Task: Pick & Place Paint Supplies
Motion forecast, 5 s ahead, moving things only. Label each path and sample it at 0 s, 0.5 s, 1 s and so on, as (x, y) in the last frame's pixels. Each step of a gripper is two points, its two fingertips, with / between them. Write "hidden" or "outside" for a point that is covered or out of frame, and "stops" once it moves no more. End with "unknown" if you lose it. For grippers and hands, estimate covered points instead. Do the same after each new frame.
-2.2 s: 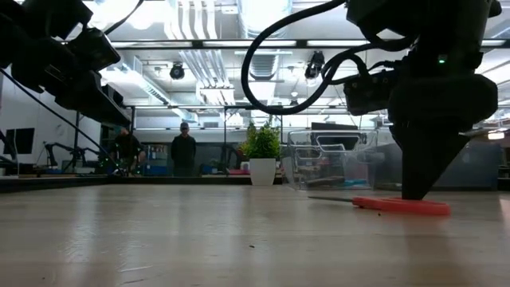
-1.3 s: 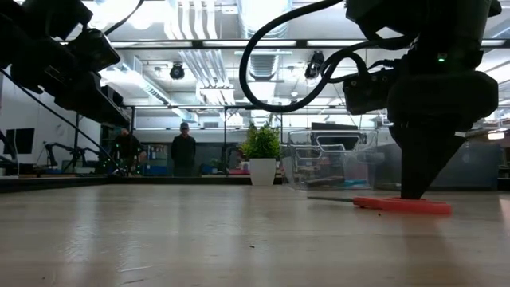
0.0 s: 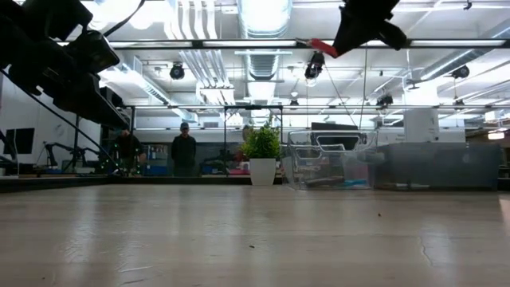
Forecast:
red-handled scissors: (318, 46) (318, 95) (317, 151) (316, 154) (316, 154) (316, 154) (316, 155) (317, 157) (313, 173) (309, 182) (308, 183)
robot's right gripper: (332, 55)/(333, 55) (326, 96)/(326, 96) (328, 156)/(329, 156) (328, 155)/(328, 155) (328, 157)/(328, 157) (329, 158)/(329, 158) (329, 158)/(329, 158) (331, 160)/(331, 160) (329, 166)/(337, 167) (322, 155)/(334, 157) (304, 73)/(313, 79)

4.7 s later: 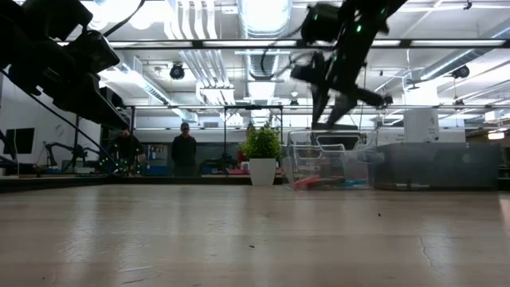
robot's left gripper: (126, 127)/(123, 125) (126, 127)/(123, 125) (112, 143)/(108, 142) (114, 141)/(111, 140) (121, 137)/(118, 136) (145, 113)/(145, 109) (164, 47)/(162, 41) (155, 49)/(153, 44) (131, 69)/(128, 64) stops
robot's right gripper: (315, 129)/(326, 132) (294, 29)/(302, 37) outside outside outside outside outside outside/(438, 2) outside/(444, 5) outside/(443, 9) (464, 29)/(441, 45)

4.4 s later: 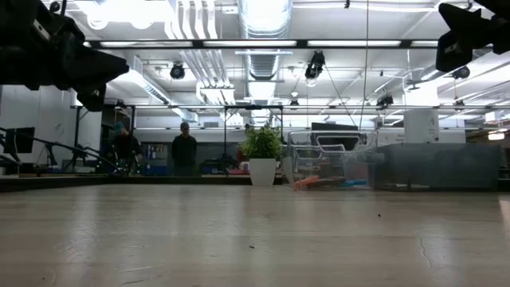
robot's right gripper: outside/(443, 6) (465, 24)/(441, 41) (464, 34)/(441, 49) stops

